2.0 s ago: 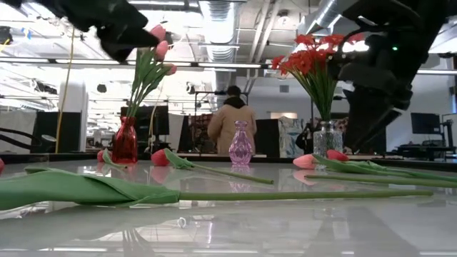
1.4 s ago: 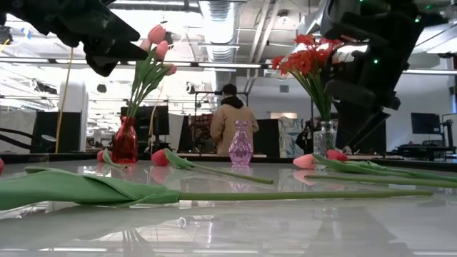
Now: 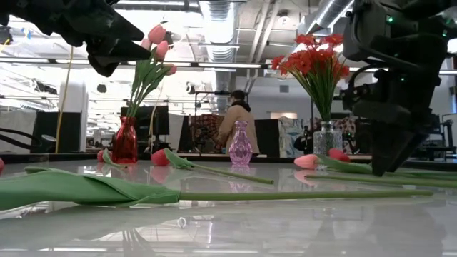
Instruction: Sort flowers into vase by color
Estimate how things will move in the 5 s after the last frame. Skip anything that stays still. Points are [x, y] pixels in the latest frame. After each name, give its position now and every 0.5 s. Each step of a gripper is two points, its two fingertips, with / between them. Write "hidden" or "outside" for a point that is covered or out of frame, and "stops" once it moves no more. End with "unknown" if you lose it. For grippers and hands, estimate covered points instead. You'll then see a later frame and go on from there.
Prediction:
pink tulip: [350, 167] [349, 167] [328, 120] [300, 55] [250, 30] [189, 39] [183, 38] [181, 38] [183, 40] stops
robot's left gripper: [150, 55]/[144, 40] [150, 55]/[144, 39] [149, 55]/[142, 38] [149, 55]/[142, 39] [145, 51]/[135, 38] [146, 18]/[141, 8] [169, 0]/outside [183, 10]/outside [187, 19]/[185, 8] [193, 18]/[190, 8] [187, 9]/[187, 9]
robot's right gripper: [376, 176]/[388, 174] [387, 179]/[391, 179] [362, 167]/[362, 167] [276, 29]/[276, 30] outside outside outside outside outside outside outside

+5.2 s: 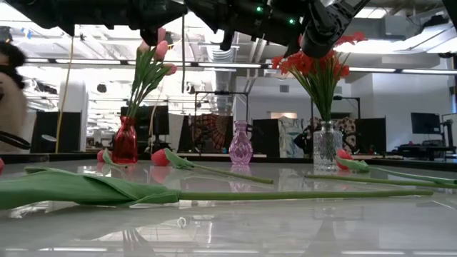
pink tulip: [184, 41] [170, 40] [128, 39] [118, 40] [111, 44] [114, 56] [123, 69] [129, 73] [132, 75] stops
red tulip: [108, 159] [108, 159] [108, 159] [108, 159] [108, 159] [107, 159] [104, 159] [99, 159] stops
robot's left gripper: [187, 11]/[187, 11] [176, 22]/[176, 22] [133, 26]/[133, 26] [116, 48]/[116, 48] [116, 56]/[116, 56] [119, 75]/[119, 75] [124, 99]/[124, 99] [125, 99]/[125, 99] [121, 102]/[127, 102] [125, 82]/[132, 81] [125, 62]/[131, 59]
robot's right gripper: outside/[187, 1] [188, 16]/[192, 31] [187, 19]/[191, 35] [187, 20]/[191, 35] [187, 20]/[191, 36] [187, 20]/[191, 35] [187, 20]/[191, 35] [187, 20]/[191, 35] [187, 20]/[191, 36] [188, 22]/[192, 37] [186, 25]/[191, 40]

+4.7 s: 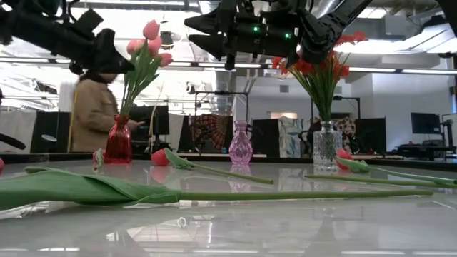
red tulip: [194, 166] [194, 166] [194, 166] [194, 166] [194, 166] [194, 166] [186, 136] [218, 69] [205, 41] [215, 41] [226, 49]
robot's left gripper: [127, 74]/[134, 71] [128, 47]/[133, 42] [131, 55]/[126, 47] [134, 73]/[129, 70] [138, 70]/[132, 67] [138, 70]/[132, 67] [137, 70]/[131, 68] [134, 45]/[128, 39] [134, 43]/[129, 36] [135, 45]/[131, 40] [135, 46]/[132, 42]
robot's right gripper: [188, 22]/[192, 37] [176, 45]/[183, 56] [192, 74]/[203, 85] [192, 107]/[208, 117] [183, 163]/[201, 165] [202, 172]/[210, 172] [208, 141]/[208, 141] [231, 77]/[231, 77] [209, 52]/[210, 52] [223, 54]/[223, 54] [232, 58]/[232, 58]

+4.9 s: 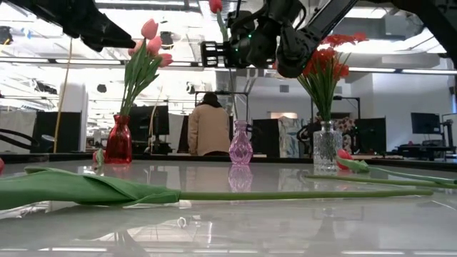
red tulip: [226, 46] [226, 62] [227, 73] [232, 84] [236, 89] stops
robot's left gripper: [135, 46]/[131, 41] [135, 47]/[132, 42] [135, 48]/[132, 43] [135, 48]/[132, 43] [135, 48]/[132, 43] [135, 48]/[132, 43] [134, 48]/[130, 43] [139, 41]/[136, 34] [146, 65]/[146, 58] [91, 119]/[101, 110] [87, 126]/[101, 120]
robot's right gripper: [231, 58]/[231, 58] [232, 67]/[232, 67] [234, 85]/[235, 85] [232, 86]/[236, 85] [229, 83]/[237, 81] [225, 66]/[236, 62] [227, 39]/[239, 32] outside outside/[304, 9] [299, 48]/[299, 52] [319, 68]/[313, 70]

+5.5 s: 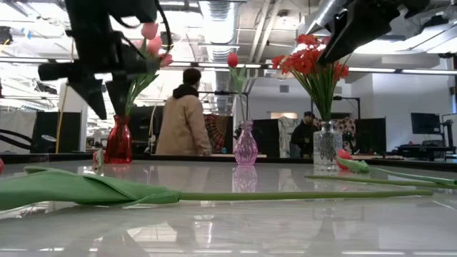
red tulip: [99, 158] [99, 158] [99, 158] [100, 158] [100, 158] [94, 161] [87, 163] [126, 148] [183, 132] [184, 151] [184, 168]
red glass vase: [119, 141] [119, 141] [119, 141] [120, 141] [121, 141] [132, 141] [138, 141] stops
robot's left gripper: [107, 117]/[121, 117] [99, 147]/[114, 150] [91, 166]/[107, 166] [94, 166]/[110, 166] [99, 167]/[100, 167] [66, 171]/[67, 171] [51, 172]/[52, 172] [89, 156]/[89, 156] [158, 125]/[158, 125] [145, 145]/[149, 145] [168, 147]/[178, 146]
robot's right gripper: [326, 62]/[319, 65] [344, 72]/[332, 73] [342, 70]/[331, 72] [335, 62]/[325, 65] [335, 62]/[325, 66] [345, 61]/[333, 65] [343, 59]/[331, 63] [339, 55]/[328, 60] [336, 54]/[327, 61] [333, 50]/[325, 58] [333, 50]/[324, 57]

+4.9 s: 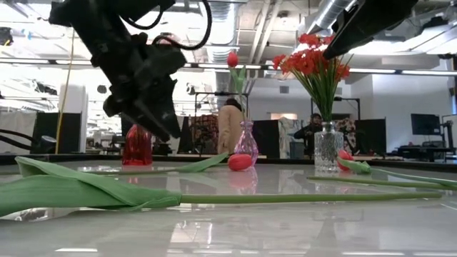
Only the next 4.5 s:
red tulip: [184, 168] [184, 168] [184, 168] [197, 96] [182, 13] [179, 7] [198, 12] [215, 15] [226, 14] [256, 20]
robot's left gripper: [169, 138]/[179, 135] [174, 173]/[182, 174] [173, 178]/[174, 178] [191, 118]/[191, 118] outside outside outside outside outside [262, 5]/outside
robot's right gripper: [333, 49]/[324, 57] [335, 52]/[326, 59] [333, 51]/[324, 59] [333, 51]/[324, 59] outside outside outside outside outside outside

